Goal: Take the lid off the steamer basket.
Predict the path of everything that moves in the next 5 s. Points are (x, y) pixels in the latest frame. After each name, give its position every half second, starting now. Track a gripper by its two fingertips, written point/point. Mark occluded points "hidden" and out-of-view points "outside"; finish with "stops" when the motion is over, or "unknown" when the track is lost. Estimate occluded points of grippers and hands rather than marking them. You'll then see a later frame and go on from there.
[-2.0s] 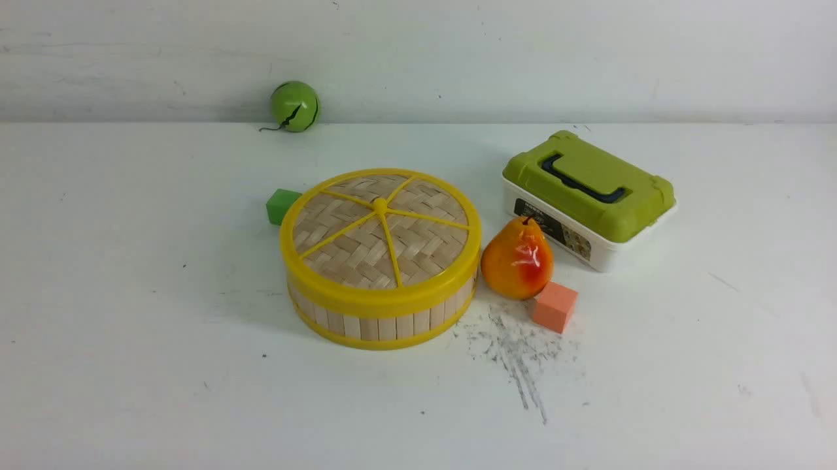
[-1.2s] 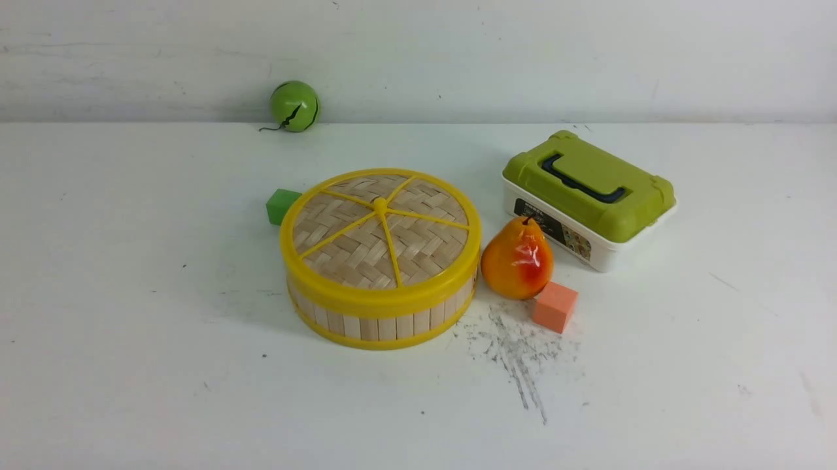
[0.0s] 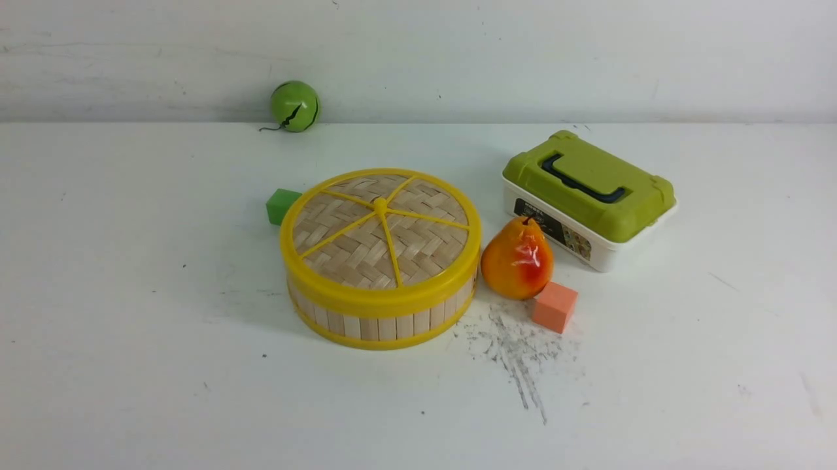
yellow-rimmed woven bamboo lid: (381, 236) (381, 236) (381, 236) (381, 236) (381, 236) (381, 236) (381, 236) (381, 236) (276, 74) (152, 221) (179, 303)
robot's left gripper: outside outside outside (253, 320)/(253, 320) (376, 194)/(378, 194) (362, 186)/(399, 194) (368, 198)/(396, 207) (377, 205)/(387, 208) (264, 30)/(277, 34) (138, 186)/(151, 186) (170, 275)/(184, 274)

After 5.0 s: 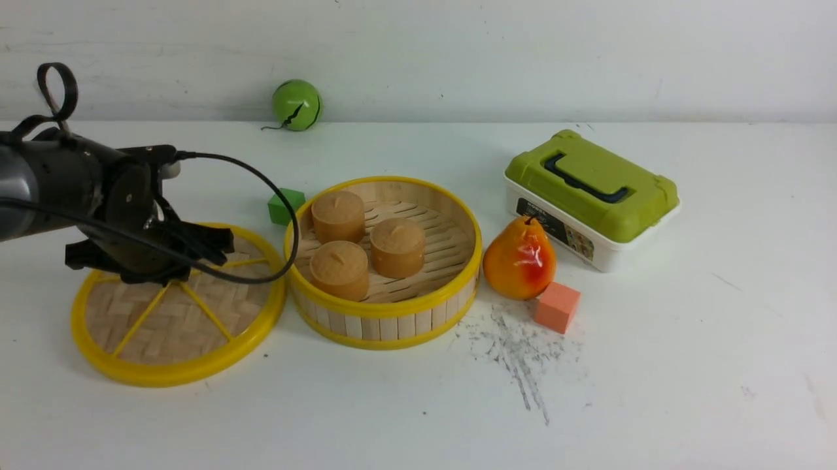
robot's left gripper: (170, 275)/(184, 274) (77, 83)/(77, 83) outside (55, 307)/(55, 307) (11, 453)/(11, 453) outside stops

